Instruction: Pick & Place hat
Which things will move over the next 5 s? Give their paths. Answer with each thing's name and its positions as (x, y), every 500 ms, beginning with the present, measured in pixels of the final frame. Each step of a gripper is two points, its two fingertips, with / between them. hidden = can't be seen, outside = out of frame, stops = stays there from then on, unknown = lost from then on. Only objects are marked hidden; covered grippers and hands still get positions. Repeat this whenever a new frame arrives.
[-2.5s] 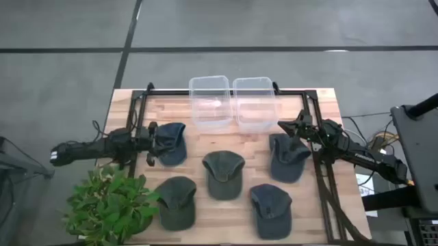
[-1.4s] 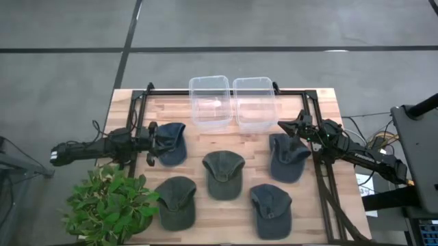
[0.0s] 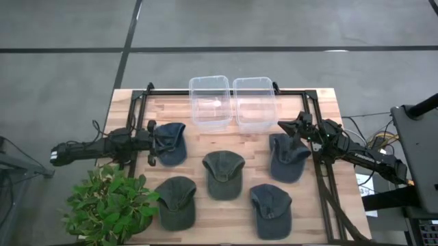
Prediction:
robot's right gripper: (277, 123)/(277, 123) (287, 123)/(287, 123) (307, 132)/(307, 132) (307, 149)/(307, 149) (306, 151)/(306, 151) (302, 158)/(302, 158) (303, 167)/(303, 167) (303, 168)/(303, 168) (304, 175)/(308, 174) (299, 170)/(308, 170) (299, 175)/(308, 175)

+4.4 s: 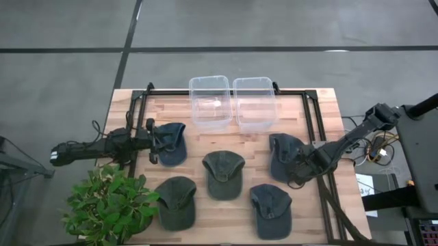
blue baseball cap: (288, 156) (288, 156) (290, 155) (288, 153) (286, 153) (283, 152) (280, 153) (286, 158) (272, 144) (263, 134) (260, 128)
robot's right gripper: (299, 170)/(307, 170) (299, 175)/(308, 175) (293, 173)/(301, 174) (291, 172)/(299, 173) (289, 170)/(296, 171) (289, 168)/(293, 169) (289, 167)/(290, 167) (303, 167)/(303, 167) (300, 151)/(300, 151) (288, 144)/(288, 144) (292, 150)/(291, 149)

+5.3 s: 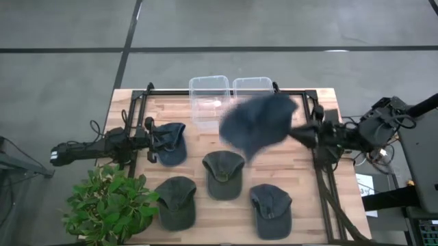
blue baseball cap: (257, 124) (260, 109) (264, 93) (252, 87) (252, 93) (254, 99) (255, 103) stops
robot's right gripper: (286, 131)/(286, 130) (281, 104)/(281, 103) (285, 106)/(285, 106) (270, 97)/(270, 97) (269, 104)/(269, 104) (271, 105)/(271, 105) (270, 107)/(272, 106) (268, 113)/(271, 112) (278, 148)/(279, 147) (286, 190)/(286, 188) (290, 207)/(294, 204)

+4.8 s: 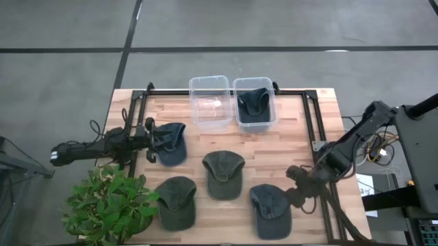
blue baseball cap: (272, 211) (272, 211) (272, 211) (272, 210) (270, 207) (268, 205) (268, 185) (273, 164) (280, 171) (281, 170) (277, 137)
robot's right gripper: (290, 203)/(292, 201) (290, 212)/(297, 207) (286, 211)/(294, 205) (280, 207)/(288, 203) (282, 205)/(285, 204) (280, 197)/(280, 197) (282, 179)/(282, 179) (289, 153)/(289, 153) (303, 155)/(303, 155) (301, 153)/(301, 153) (293, 124)/(293, 124)

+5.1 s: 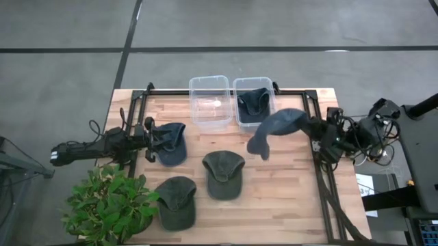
blue baseball cap: (276, 129) (272, 134) (265, 115) (258, 97) (254, 92) (254, 95) (256, 94) (255, 97) (255, 99) stops
robot's right gripper: (293, 120)/(293, 120) (287, 129)/(287, 129) (286, 115)/(286, 115) (273, 90)/(273, 90) (269, 85)/(269, 85) (265, 88)/(265, 88) (266, 87)/(267, 87) (263, 90)/(265, 91) (265, 93)/(269, 95) (269, 83)/(271, 84) (268, 94)/(269, 94)

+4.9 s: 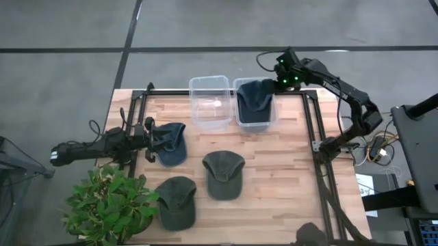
robot's left gripper: (172, 132)/(173, 140) (172, 132)/(173, 140) (173, 133)/(173, 140) (169, 127)/(169, 133) (170, 122)/(173, 128) (164, 127)/(170, 129) (164, 132)/(171, 133) (161, 138)/(169, 138) (151, 147)/(159, 146) (155, 153)/(163, 152) (158, 151)/(166, 150)
robot's right gripper: (269, 92)/(270, 92) (265, 94)/(266, 94) (276, 88)/(276, 88) (288, 101)/(288, 100) (288, 114)/(288, 113) stops

